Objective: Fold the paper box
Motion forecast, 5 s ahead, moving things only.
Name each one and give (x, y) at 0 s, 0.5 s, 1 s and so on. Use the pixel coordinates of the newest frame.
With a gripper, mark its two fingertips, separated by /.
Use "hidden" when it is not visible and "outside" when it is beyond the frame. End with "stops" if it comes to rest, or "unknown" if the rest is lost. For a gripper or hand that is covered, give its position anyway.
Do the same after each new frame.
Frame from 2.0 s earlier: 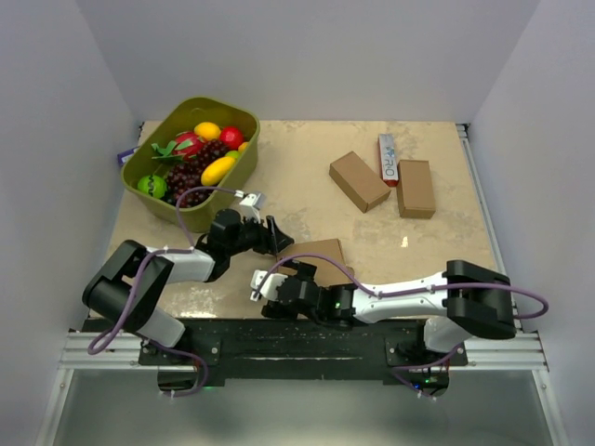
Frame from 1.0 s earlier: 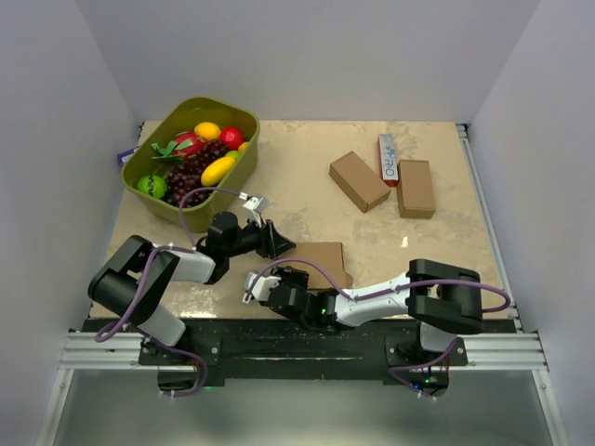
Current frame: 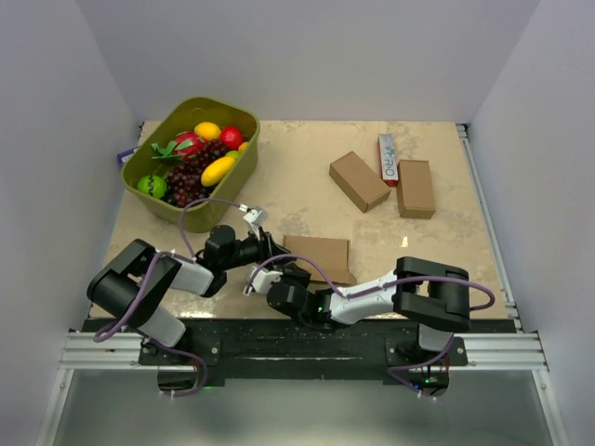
robot's left gripper: (290, 253)/(296, 257) (279, 222)/(294, 227) (267, 223)/(284, 229) (255, 233)/(275, 238) (252, 238)/(273, 243) (257, 246)/(276, 250) (263, 252)/(280, 255) (273, 254)/(287, 256) (287, 259)/(299, 260) (294, 256)/(302, 256) (297, 255)/(305, 254)
robot's right gripper: (288, 267)/(291, 261) (282, 275)/(301, 248) (316, 239)/(347, 229) (337, 247)/(363, 249) (339, 255)/(349, 257) (346, 254)/(347, 254) (351, 256)/(351, 256) (352, 256)/(353, 256) (353, 257)/(353, 257) (358, 257)/(358, 257) (347, 238)/(369, 238)

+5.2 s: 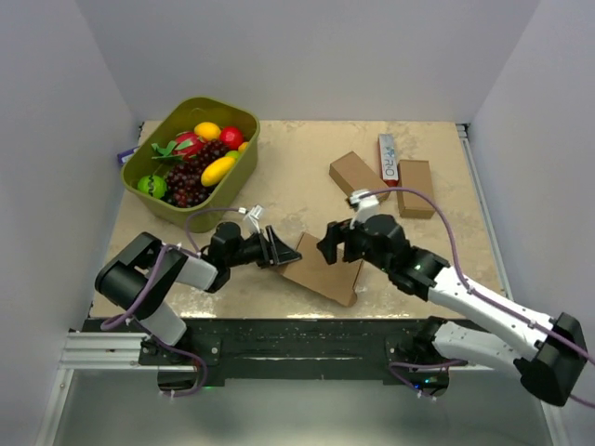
brown cardboard box with flaps: (322, 269) (315, 269) (309, 269) (305, 267) (303, 262) (306, 240) (304, 233) (304, 228) (303, 225) stops
green bin of toy fruit: (191, 164) (190, 164) (190, 164) (188, 162) (184, 159) stops
robot's left gripper: (293, 257)/(300, 255) (282, 259)/(289, 256) (273, 262)/(279, 257) (271, 263)/(278, 258) (261, 249)/(272, 243) (225, 192)/(243, 197) (234, 200)/(251, 210) (242, 208)/(260, 219) (252, 198)/(270, 208) (264, 191)/(279, 199) (274, 184)/(289, 192)
robot's right gripper: (318, 245)/(343, 235) (283, 291)/(306, 267) (290, 292)/(310, 270) (298, 284)/(312, 269) (299, 280)/(311, 267) (304, 249)/(316, 236) (298, 242)/(306, 229) (302, 237)/(318, 213) (317, 230)/(339, 206) (319, 226)/(346, 207) (307, 239)/(330, 218)

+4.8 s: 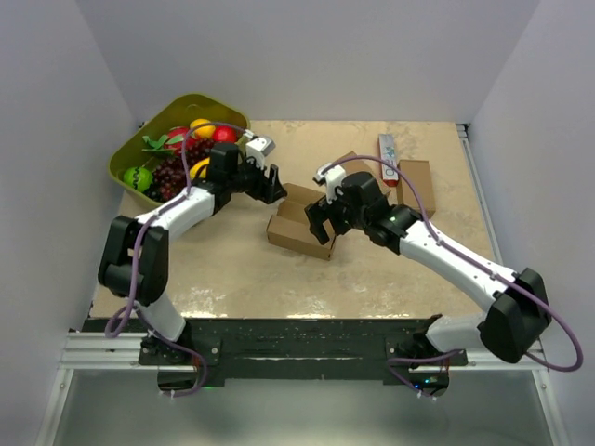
brown cardboard box with flaps: (304, 222) (304, 222) (303, 224) (301, 229) (302, 220) (303, 218) (305, 228) (307, 234) (307, 235) stops
robot's left gripper: (271, 184)/(286, 193) (277, 187)/(288, 193) (287, 192)/(287, 192) (283, 194)/(283, 194) (277, 191)/(277, 191) (278, 188)/(278, 188) (268, 205)/(268, 205) (266, 208)/(266, 208) (268, 212)/(268, 212) stops
robot's right gripper: (311, 230)/(336, 210) (308, 240)/(331, 219) (298, 255)/(319, 231) (306, 251)/(326, 233) (309, 253)/(328, 236) (304, 255)/(323, 236) (307, 266)/(327, 244) (296, 271)/(321, 248) (301, 287)/(324, 264) (291, 283)/(315, 261) (304, 253)/(332, 239)

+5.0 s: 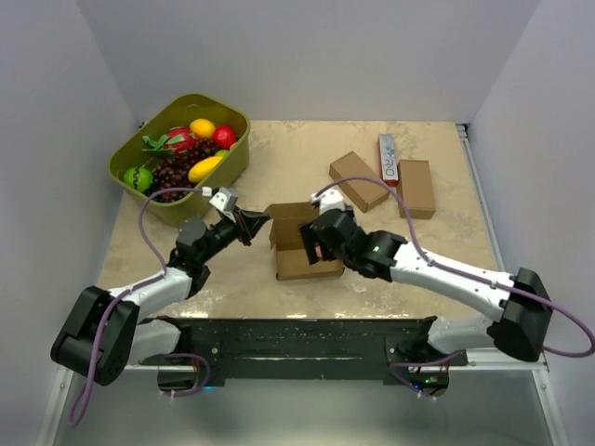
brown cardboard box with flaps: (309, 240) (310, 241) (313, 241) (309, 232) (307, 227) (305, 224) (304, 221) (303, 219) (303, 219) (307, 228) (310, 238)
small pink toy: (325, 252) (326, 252) (329, 254) (323, 245) (320, 240) (318, 237) (317, 234) hidden hidden hidden (320, 246)
robot's left gripper: (268, 215)/(268, 215) (269, 216)/(269, 216) (276, 215)/(276, 215) (281, 200)/(292, 204) (255, 199)/(278, 206) (268, 213)/(271, 214) (275, 211)/(275, 211) (280, 193)/(280, 193) (279, 207)/(279, 207) (283, 216)/(283, 216) (281, 222)/(281, 222)
robot's right gripper: (308, 247)/(337, 235) (338, 226)/(361, 221) (343, 226)/(345, 226) (345, 227)/(346, 227) (337, 218)/(337, 218) (336, 216)/(336, 216) (338, 220)/(338, 220) (337, 207)/(337, 207) (331, 217)/(336, 217) (315, 224)/(346, 222) (326, 244)/(355, 238)

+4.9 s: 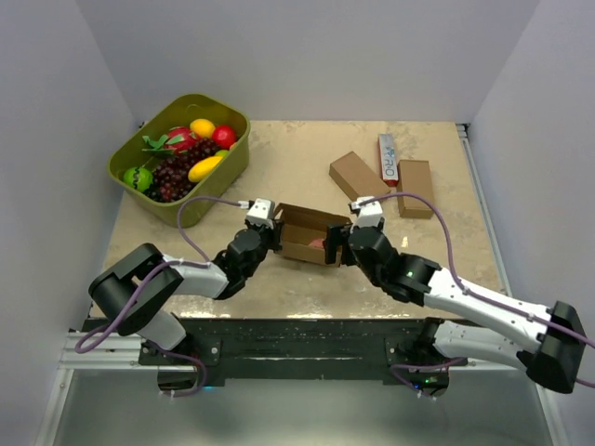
brown cardboard box with flaps: (311, 235) (307, 245) (303, 253) (298, 261) (295, 266) (293, 270) (291, 271) (289, 271) (287, 271) (290, 278) (294, 277)
robot's left gripper: (282, 220)/(282, 220) (278, 227)/(278, 227) (274, 233)/(275, 233) (263, 241)/(277, 245) (253, 250)/(270, 256) (249, 256)/(268, 263) (259, 246)/(278, 251) (259, 240)/(279, 246) (257, 238)/(276, 242) (251, 241)/(271, 243) (252, 259)/(270, 258)
robot's right gripper: (324, 242)/(354, 237) (306, 220)/(338, 214) (298, 226)/(328, 221) (305, 245)/(333, 242) (301, 251)/(329, 248) (300, 256)/(328, 252) (304, 255)/(336, 251) (321, 274)/(349, 278) (322, 275)/(336, 279) (323, 271)/(325, 272) (327, 271)/(329, 271)

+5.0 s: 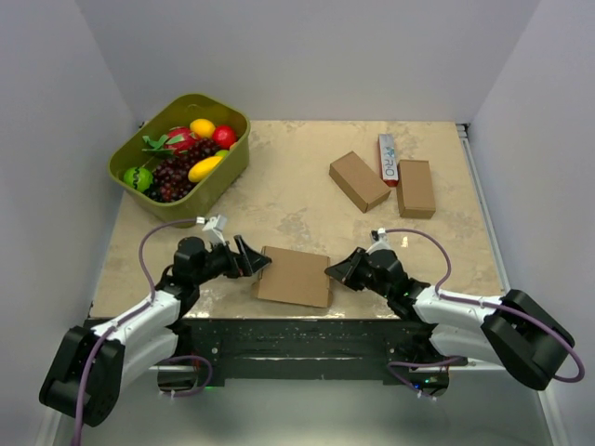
brown cardboard box with flaps: (294, 277) (297, 277) (298, 279) (296, 275) (292, 275) (290, 280) (290, 268) (294, 254) (296, 258) stops
robot's left gripper: (252, 260)/(270, 259) (264, 268)/(273, 266) (268, 269)/(274, 266) (265, 272)/(271, 264) (260, 274)/(264, 265) (259, 283)/(264, 272) (232, 251)/(245, 242) (235, 218)/(252, 227) (251, 225)/(267, 240) (258, 237)/(268, 246) (260, 242)/(265, 246)
robot's right gripper: (328, 271)/(329, 271) (329, 270)/(330, 271) (310, 261)/(336, 255) (284, 305)/(303, 275) (284, 302)/(299, 275) (291, 291)/(298, 276) (296, 271)/(304, 255) (300, 266)/(307, 250) (298, 273)/(305, 257) stops

